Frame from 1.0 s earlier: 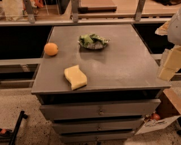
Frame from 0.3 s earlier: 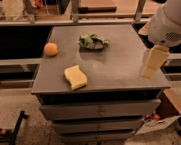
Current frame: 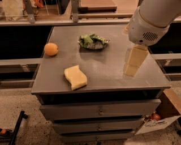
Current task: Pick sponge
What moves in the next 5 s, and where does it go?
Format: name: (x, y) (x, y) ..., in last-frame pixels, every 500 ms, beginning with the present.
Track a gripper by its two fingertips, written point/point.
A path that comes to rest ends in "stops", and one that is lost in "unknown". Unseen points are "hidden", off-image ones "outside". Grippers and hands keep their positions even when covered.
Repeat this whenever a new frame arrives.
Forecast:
robot gripper: (128, 78)/(123, 33) (112, 77)/(108, 33) (111, 77)/(108, 35) (109, 77)/(107, 37) (109, 79)/(107, 41) (108, 81)/(106, 44) (106, 82)/(105, 47) (105, 83)/(104, 48) (100, 85)/(99, 51) (94, 87)/(91, 53) (88, 88)/(84, 55)

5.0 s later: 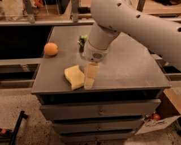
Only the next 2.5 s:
yellow sponge: (76, 77) (76, 77) (76, 77) (74, 77) (74, 72) (76, 67)
robot gripper: (88, 88)/(84, 55) (84, 90)/(81, 58) (83, 89)/(79, 62) (80, 87)/(77, 67) (81, 81)/(78, 63) (83, 76)/(80, 59)

